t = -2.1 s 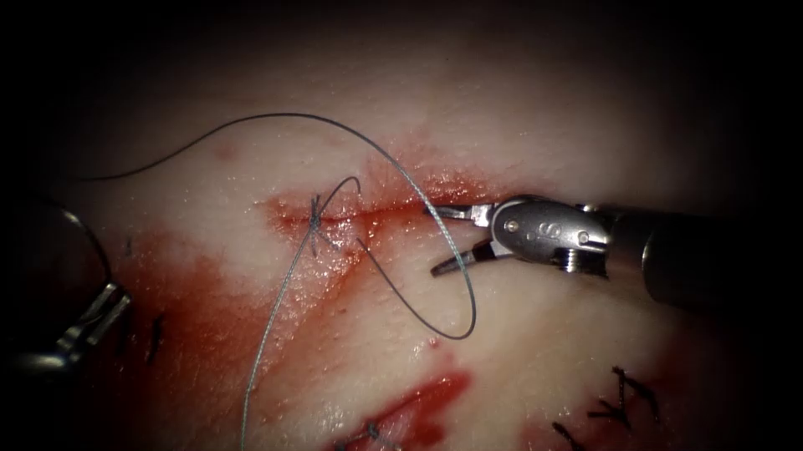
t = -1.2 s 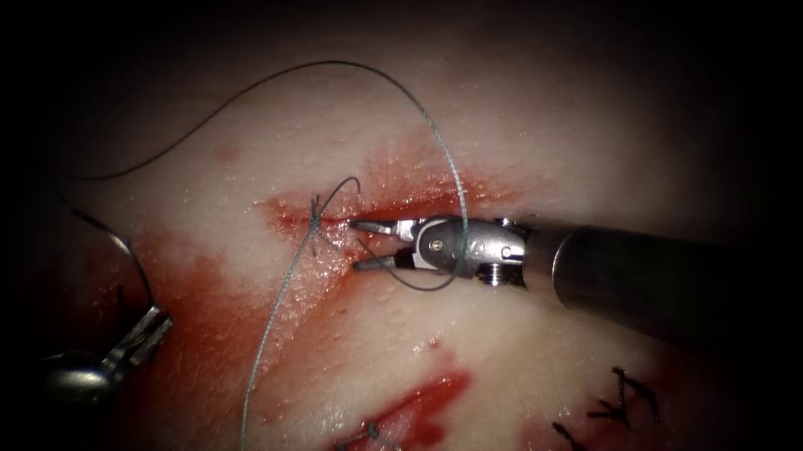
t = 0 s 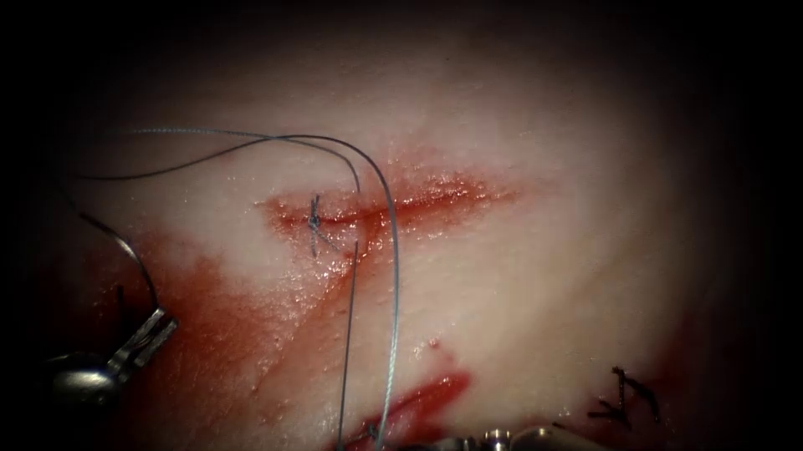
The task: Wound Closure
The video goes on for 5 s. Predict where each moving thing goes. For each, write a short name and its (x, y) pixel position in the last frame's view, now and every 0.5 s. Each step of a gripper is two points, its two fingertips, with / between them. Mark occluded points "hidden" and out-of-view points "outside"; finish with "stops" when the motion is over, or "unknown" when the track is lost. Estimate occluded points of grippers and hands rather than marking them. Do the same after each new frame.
curved suture needle: (127, 254) (127, 254) (127, 254) (127, 254) (127, 256) (127, 257) (133, 251) (144, 239) (171, 149) (201, 25) hidden
blue-green suture thread: (289, 238) (289, 233) (293, 219) (292, 236) (295, 217) (298, 199) (317, 202) (349, 219) (404, 243) (473, 247) (504, 232)
left gripper: (161, 309)/(176, 323) (161, 309)/(176, 323) (160, 309)/(174, 323) (161, 309)/(174, 323) (160, 311)/(173, 324) (159, 313)/(172, 325) (165, 306)/(179, 319) (176, 293)/(190, 307) (201, 197)/(216, 213) (228, 65)/(243, 83) outside
right gripper: (336, 449)/(340, 449) (336, 449)/(354, 449) (381, 303)/(411, 372) (409, 209)/(425, 273) (386, 233)/(396, 275) (363, 256)/(366, 276) (350, 314)/(351, 324) (343, 396)/(347, 404) (344, 433)/(358, 449) (388, 394)/(417, 442) (516, 332)/(531, 401)

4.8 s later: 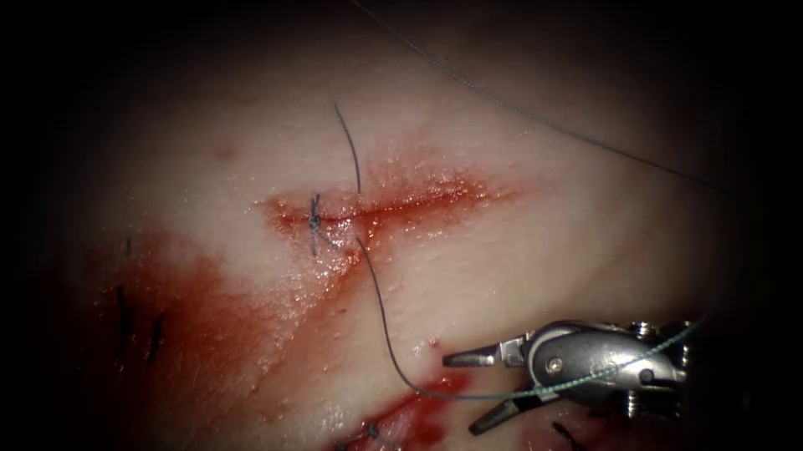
curved suture needle: hidden (449, 4) (300, 15) (265, 65) (230, 114) (231, 118) stops
blue-green suture thread: (493, 223) (519, 244) (499, 231) (488, 231) (477, 231) stops
left gripper: outside (465, 20)/(473, 38) (311, 36)/(317, 51) (262, 62)/(289, 108) (213, 88)/(260, 164) (222, 160)/(262, 235) (279, 258)/(309, 316) (326, 322)/(349, 366) (344, 351)/(364, 390) (457, 441)/(481, 449) (503, 388)/(519, 449)
right gripper: (443, 361)/(472, 430) (625, 288)/(620, 357) outside outside (585, 36)/(562, 110) (448, 71)/(430, 123) (371, 100)/(355, 137) (348, 106)/(336, 136) (334, 100)/(329, 125) (398, 55)/(385, 93) (391, 61)/(381, 101)

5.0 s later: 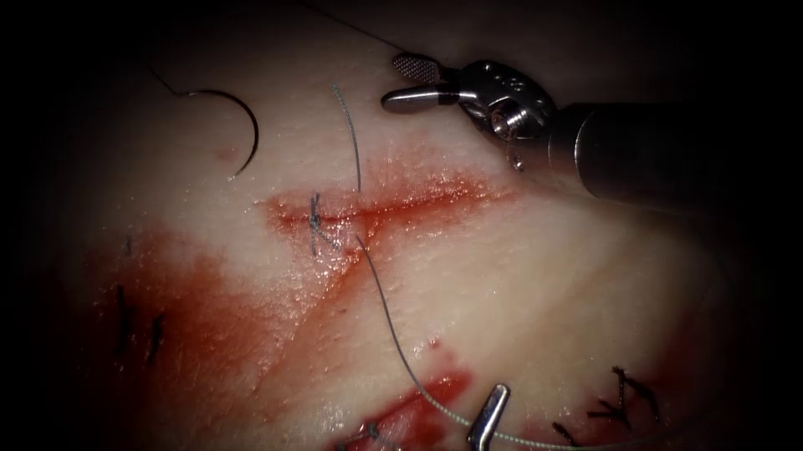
blue-green suture thread: (474, 228) (465, 229) (456, 231) (448, 231) (439, 230) (434, 229) (435, 227) (433, 210) (432, 206) (432, 207) (424, 218)
left gripper: (503, 388)/(519, 449) (476, 378)/(486, 423) (449, 368)/(453, 395) (423, 358)/(422, 371) (399, 350)/(397, 363) (382, 346)/(381, 359) (379, 333)/(375, 371) (388, 301)/(388, 381) (461, 338)/(454, 391) (494, 364)/(480, 408) (478, 413)/(475, 435)
right gripper: (391, 61)/(381, 101) (377, 118)/(380, 165) (362, 174)/(379, 229) (340, 222)/(368, 284) (290, 238)/(319, 301) (255, 257)/(275, 301) (263, 251)/(267, 266) (298, 190)/(299, 204) (305, 176)/(306, 190) (322, 160)/(322, 172) (332, 158)/(333, 170)

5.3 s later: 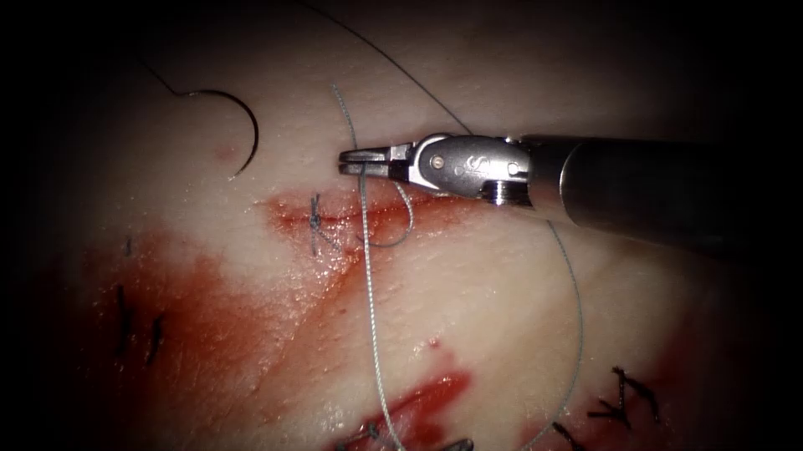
blue-green suture thread: (420, 225) (368, 219) (328, 211) (335, 201) (342, 191) (354, 177) (368, 162) (384, 177) (383, 178) (380, 164) (380, 152)
left gripper: (469, 442)/(472, 449) (342, 401)/(346, 411) (243, 365)/(249, 376) (263, 348)/(268, 360) (282, 332)/(287, 344) (316, 300)/(319, 312) (353, 266)/(354, 277) (422, 298)/(420, 313) (423, 299)/(422, 316) (394, 283)/(391, 298) (381, 252)/(379, 267)
right gripper: (339, 157)/(340, 169) (346, 159)/(355, 196) (350, 161)/(365, 213) (342, 157)/(351, 190) (334, 152)/(338, 166) (311, 151)/(313, 163) (284, 150)/(285, 164) (269, 138)/(280, 193) (267, 135)/(281, 193) (287, 129)/(304, 179) (286, 115)/(302, 164)

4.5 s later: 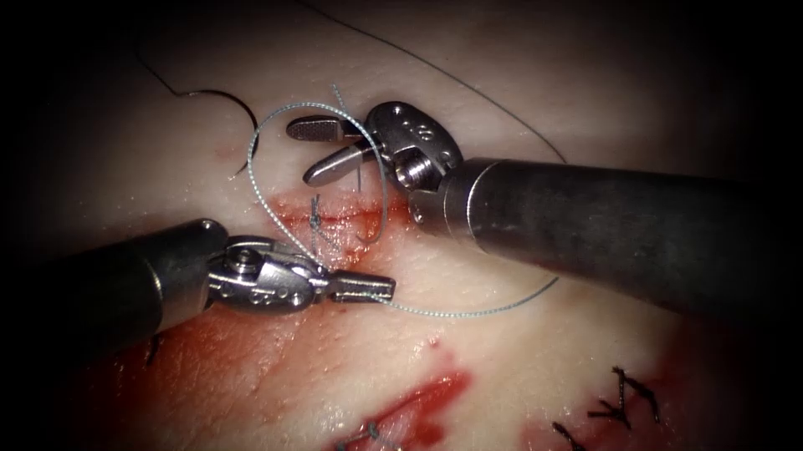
blue-green suture thread: (380, 164) (380, 152) (380, 139) (380, 129) (381, 125) (383, 133) (388, 139) (394, 154) (396, 169) (393, 175) (398, 181)
left gripper: (394, 283)/(391, 298) (381, 252)/(379, 267) (368, 222)/(366, 237) (340, 189)/(340, 205) (332, 170)/(333, 185) (371, 177)/(371, 192) (382, 206)/(381, 220) (389, 243)/(387, 257) (392, 282)/(390, 298) (389, 294)/(387, 310) (415, 312)/(412, 328)
right gripper: (287, 129)/(304, 179) (286, 115)/(302, 164) (285, 102)/(300, 150) (287, 91)/(300, 138) (284, 87)/(296, 133) (269, 95)/(284, 137) (221, 87)/(232, 131) (226, 106)/(240, 158) (272, 121)/(285, 176) (298, 126)/(308, 182) (295, 104)/(301, 162)

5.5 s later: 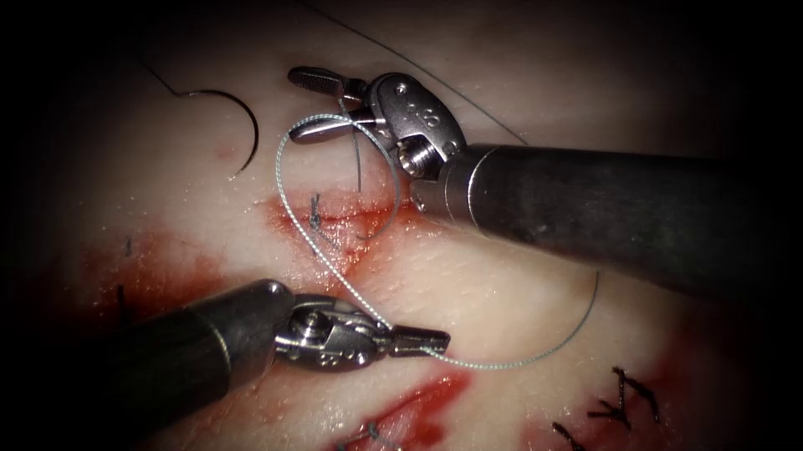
blue-green suture thread: (405, 188) (389, 173) (392, 165) (401, 166) (411, 183) (410, 195) (400, 188) (383, 178) (387, 170) (397, 162) (405, 157)
left gripper: (449, 336)/(445, 351) (414, 297)/(411, 313) (422, 272)/(419, 288) (453, 278)/(449, 294) (457, 324)/(452, 340) (444, 345)/(440, 359) (405, 316)/(401, 331) (388, 292)/(384, 306) (401, 278)/(398, 293) (423, 268)/(420, 282) (440, 259)/(438, 274)
right gripper: (289, 75)/(290, 134) (293, 114)/(302, 171) (278, 117)/(291, 177) (259, 112)/(273, 170) (273, 123)/(285, 176) (307, 144)/(316, 196) (320, 179)/(338, 232) (314, 207)/(339, 263) (300, 178)/(323, 234) (285, 133)/(303, 190) (272, 98)/(287, 155)

